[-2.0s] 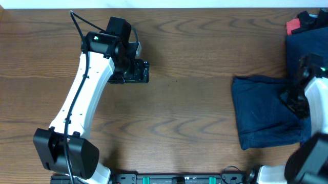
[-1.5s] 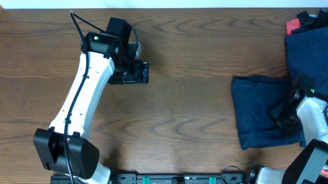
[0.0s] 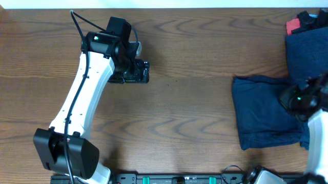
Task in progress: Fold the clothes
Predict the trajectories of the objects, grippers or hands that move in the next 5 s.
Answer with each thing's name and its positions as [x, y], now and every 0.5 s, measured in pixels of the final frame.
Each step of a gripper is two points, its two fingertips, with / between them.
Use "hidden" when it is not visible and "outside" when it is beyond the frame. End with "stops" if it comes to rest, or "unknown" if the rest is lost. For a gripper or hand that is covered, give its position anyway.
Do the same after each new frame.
robot's left gripper: [126, 81]/[147, 81] [126, 81]/[147, 81] [126, 80]/[147, 81] [126, 81]/[147, 81] [126, 81]/[147, 81] [140, 77]/[163, 78] [180, 91]/[200, 96] [209, 95]/[225, 100] [226, 107]/[242, 111] [235, 111]/[251, 114] [243, 113]/[260, 115]
robot's right gripper: [280, 99]/[282, 100] [255, 87]/[256, 88] [277, 70]/[286, 76] [271, 124]/[273, 126] [281, 148]/[282, 151] [284, 117]/[297, 139] [288, 91]/[306, 113] [286, 90]/[305, 111] [285, 92]/[304, 112] [284, 94]/[304, 114] [282, 95]/[302, 115]

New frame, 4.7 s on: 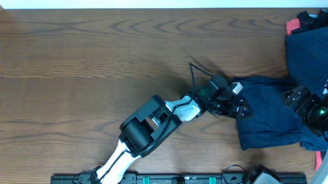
folded navy shorts: [268, 112] [270, 112] [266, 109] [248, 98] [210, 85] [172, 73] [160, 73] [150, 73] stops
robot's left gripper: [237, 112]/[254, 115] [245, 114]/[262, 114] [251, 113]/[252, 113] [228, 98]/[229, 98] [184, 84]/[185, 83] [149, 76]/[150, 75] [137, 75]/[138, 75] [111, 66]/[131, 66] [112, 48]/[124, 49] [127, 69]/[128, 69] [139, 79]/[140, 79]
robot's right gripper: [283, 95]/[303, 115] [282, 96]/[302, 116] [281, 97]/[301, 117] [281, 97]/[301, 117] [281, 97]/[301, 117] [281, 97]/[302, 116] [281, 97]/[302, 116] [281, 98]/[302, 117] [281, 98]/[303, 117] [280, 100]/[301, 119] [279, 101]/[301, 120]

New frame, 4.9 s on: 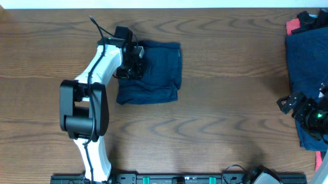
folded navy shorts: [150, 73] [149, 71] [136, 52] [95, 50] [93, 50] [93, 50] [93, 50] [94, 49] [102, 38] [106, 34] [109, 32]
robot's left gripper: [139, 79]/[140, 79] [140, 76]/[140, 76] [123, 52]/[123, 52] [83, 51]/[84, 51] [61, 33]/[62, 33] [55, 77]/[55, 77] [71, 84]/[71, 84] [76, 75]/[76, 75] [89, 58]/[89, 57] [102, 55]/[102, 55] [108, 57]/[108, 57]

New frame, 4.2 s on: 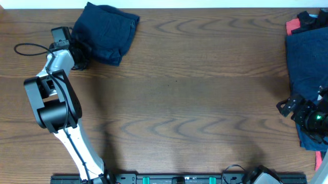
folded navy shorts: [104, 34] [107, 33] [110, 32] [113, 31] [113, 31] [113, 31] [112, 31] [109, 31] [97, 29] [96, 29] [94, 29]
robot's left gripper: [91, 57]/[91, 56] [109, 55]/[109, 54] [99, 66]/[99, 66] [113, 32]/[114, 31] [140, 35]/[140, 35] [148, 36]/[148, 36] [147, 40]/[148, 40] [134, 38]/[134, 38] [119, 34]/[119, 34] [113, 30]/[113, 30] [116, 30]/[116, 30]

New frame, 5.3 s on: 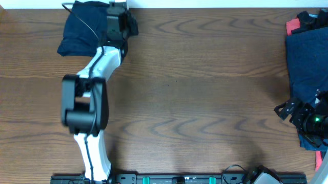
robot's left gripper: [126, 15]/[127, 15] [89, 27]/[90, 26] [96, 51]/[97, 50] [107, 50]/[107, 50] [102, 43]/[103, 43] [82, 46]/[83, 46] [84, 49]/[84, 49] [82, 49]/[82, 49] [74, 44]/[75, 44] [90, 66]/[90, 66] [96, 60]/[97, 60]

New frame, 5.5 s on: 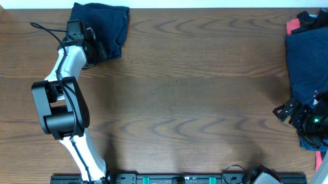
robot's left gripper: [100, 57]/[101, 57] [101, 55]/[102, 55] [102, 55]/[102, 54] [96, 56]/[97, 55] [61, 60]/[91, 50] [78, 90]/[111, 90] [101, 101]/[132, 117] stops
robot's right gripper: [275, 111]/[297, 130] [275, 111]/[297, 130] [275, 111]/[297, 130] [275, 110]/[298, 130] [270, 99]/[288, 116] [252, 120]/[274, 130] [235, 136]/[257, 138] [234, 136]/[256, 138] [242, 137]/[267, 142] [248, 136]/[277, 144] [236, 124]/[267, 110]

